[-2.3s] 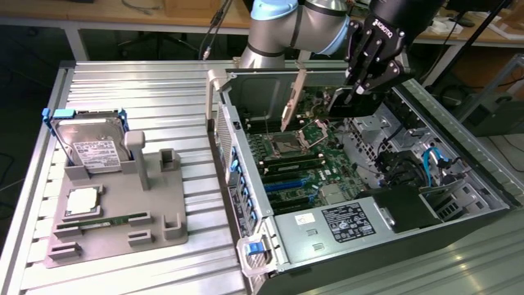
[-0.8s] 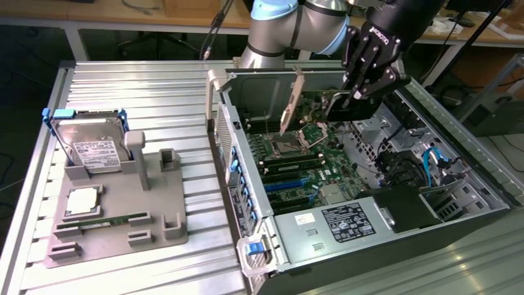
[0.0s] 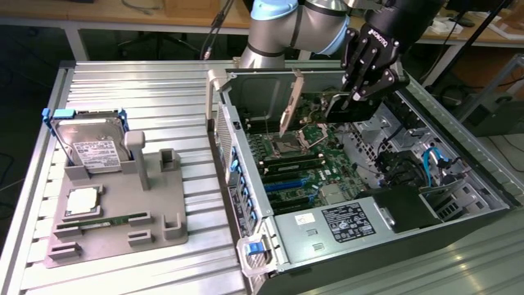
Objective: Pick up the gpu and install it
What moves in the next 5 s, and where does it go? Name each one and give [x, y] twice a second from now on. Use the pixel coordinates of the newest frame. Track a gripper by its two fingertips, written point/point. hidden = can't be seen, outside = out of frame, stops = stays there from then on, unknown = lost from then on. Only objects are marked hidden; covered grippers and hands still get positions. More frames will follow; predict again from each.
graphics card with metal bracket: [332, 107] [331, 109] [330, 110] [329, 112] [328, 113] [327, 115] [326, 116] [326, 117] stops
gripper: [343, 100]/[347, 107] [342, 101]/[346, 108] [341, 103]/[345, 110] [340, 105]/[344, 112] [339, 106]/[344, 113] [339, 108]/[343, 115] [338, 109]/[342, 116] stops

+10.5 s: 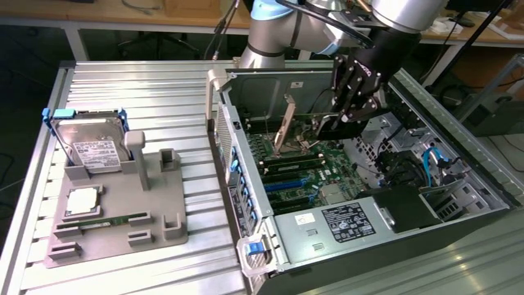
graphics card with metal bracket: [321, 127] [320, 127] [320, 128] [320, 128] [320, 129] [319, 129] [319, 129] [319, 131] [318, 133] [316, 136] [314, 138]
gripper: [333, 119]/[337, 126] [332, 120]/[336, 127] [332, 120]/[336, 127] [332, 121]/[336, 128] [331, 122]/[335, 129] [331, 122]/[335, 129] [331, 123]/[335, 130] [331, 123]/[335, 130] [330, 125]/[334, 132] [328, 129]/[332, 136] [327, 131]/[330, 138]

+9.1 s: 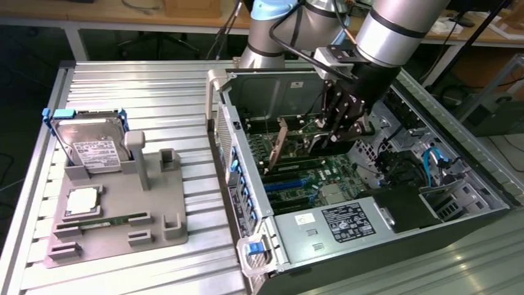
graphics card with metal bracket: [311, 144] [311, 145] [311, 146] [310, 146] [310, 147] [310, 147] [309, 147] [307, 148] [305, 149] stops
gripper: [323, 137]/[327, 144] [323, 138]/[327, 145] [323, 139]/[326, 146] [322, 139]/[326, 146] [322, 140]/[326, 147] [322, 140]/[326, 147] [321, 141]/[324, 148] [319, 141]/[322, 148] [316, 142]/[320, 149] stops

